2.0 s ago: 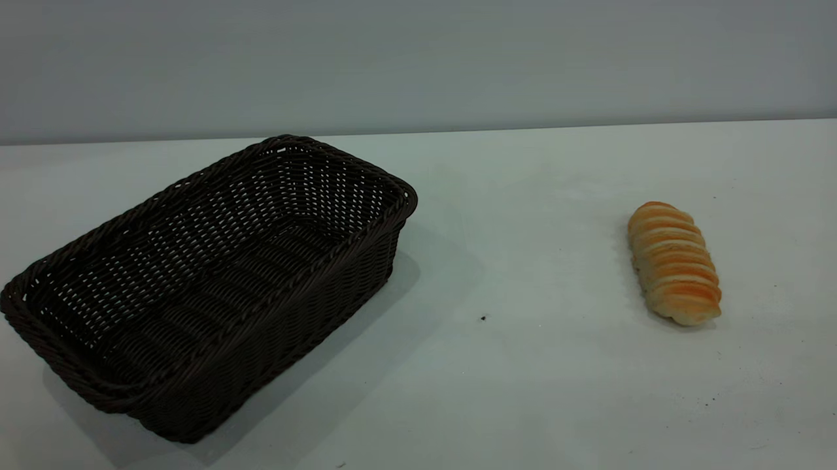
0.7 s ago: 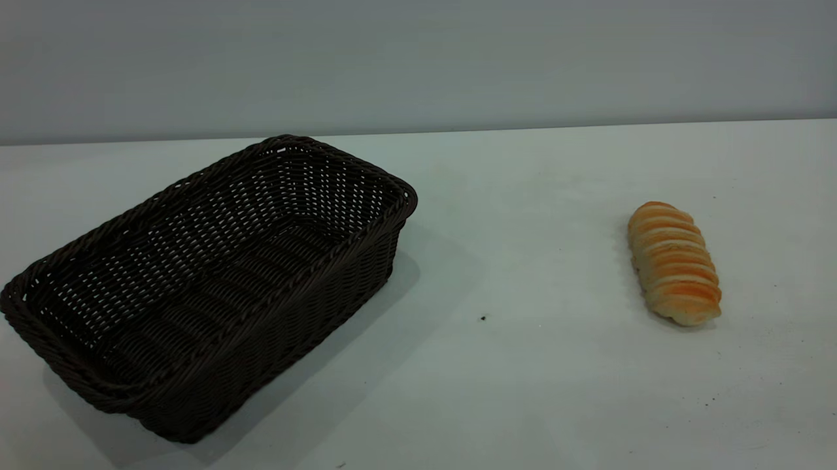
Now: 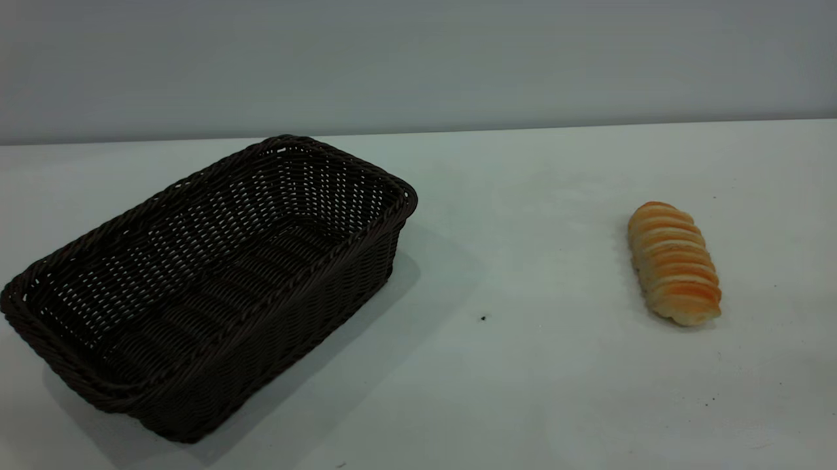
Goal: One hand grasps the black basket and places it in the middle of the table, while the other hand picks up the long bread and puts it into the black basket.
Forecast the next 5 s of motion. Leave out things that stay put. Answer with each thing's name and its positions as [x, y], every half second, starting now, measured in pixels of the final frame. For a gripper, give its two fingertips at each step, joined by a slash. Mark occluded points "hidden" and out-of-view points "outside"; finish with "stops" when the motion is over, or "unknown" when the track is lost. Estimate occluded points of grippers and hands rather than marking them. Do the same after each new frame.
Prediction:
black wicker basket: [214, 285] [214, 285] [214, 285] [214, 285] [214, 285] [251, 286] [311, 270] [330, 265] stops
robot's left gripper: outside outside outside outside/[32, 291] [45, 373]/[98, 345] [94, 370]/[110, 360] [169, 275]/[183, 272] [192, 278]/[210, 273] [150, 190]/[199, 179] [41, 45]/[101, 36] outside
robot's right gripper: outside outside outside outside outside outside outside outside outside outside [720, 203]/[761, 210]

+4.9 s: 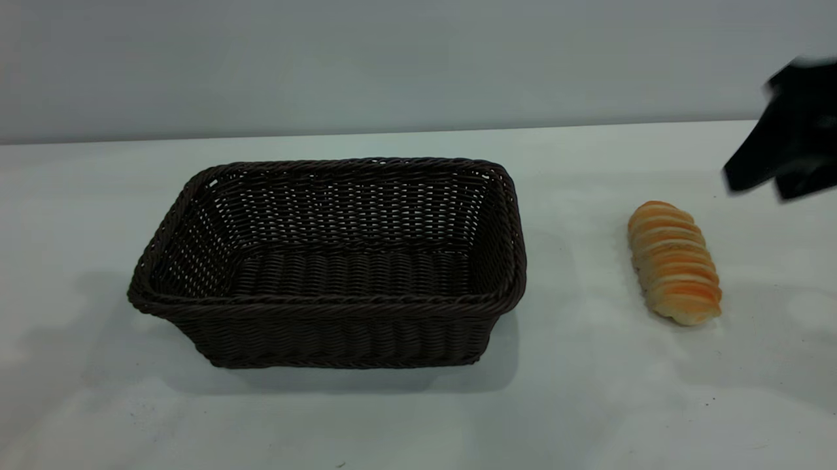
long ridged bread: [675, 264] [675, 264] [659, 251] [503, 131] [406, 259] [400, 265] stops
robot's right gripper: [743, 176]/[787, 184] [697, 248]/[736, 248] [682, 252]/[686, 252] [489, 112]/[492, 112] [423, 124]/[458, 125] [801, 76]/outside outside outside outside outside outside

